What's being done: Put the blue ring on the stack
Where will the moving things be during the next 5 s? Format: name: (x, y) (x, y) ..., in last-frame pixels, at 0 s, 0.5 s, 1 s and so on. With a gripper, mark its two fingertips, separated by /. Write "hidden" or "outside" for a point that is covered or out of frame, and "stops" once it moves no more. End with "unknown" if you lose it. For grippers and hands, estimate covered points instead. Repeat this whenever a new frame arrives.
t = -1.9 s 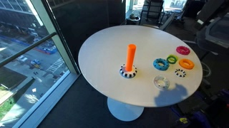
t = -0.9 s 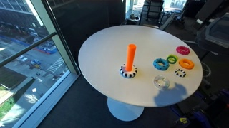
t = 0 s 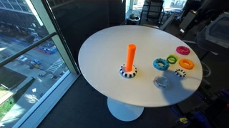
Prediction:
gripper: (198, 31)/(181, 36) (185, 44)/(172, 47) (181, 53)/(169, 56) (181, 54)/(169, 58) (177, 55)/(166, 59) (170, 58)/(159, 62) (172, 59)/(161, 63) (176, 59)/(164, 63) (176, 60)/(164, 63) (173, 60)/(163, 63) (170, 62)/(165, 64)

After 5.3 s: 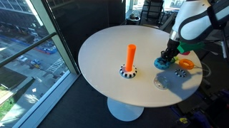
blue dotted ring: (162, 63) (160, 58) (156, 48) (150, 37) (145, 37) (140, 40) (135, 42) (135, 43) (135, 43) (134, 48) (132, 58)
gripper: (168, 61)/(165, 62) (166, 56)/(162, 58) (163, 46)/(159, 48) (157, 35)/(153, 37) (148, 32)/(144, 33) (142, 36)/(138, 38) (141, 39)/(137, 42) (142, 39)/(138, 41) (142, 39)/(138, 42) (142, 41)/(138, 43) (142, 42)/(138, 44)

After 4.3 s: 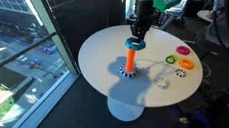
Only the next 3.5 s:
blue dotted ring: (135, 44) (133, 53) (131, 63) (130, 67) stops
gripper: (142, 40)/(138, 42) (142, 41)/(138, 44) (143, 41)/(137, 44) (145, 37)/(135, 44) (149, 38)/(138, 44) (159, 39)/(148, 46) (176, 39)/(165, 47) (194, 33)/(181, 41)

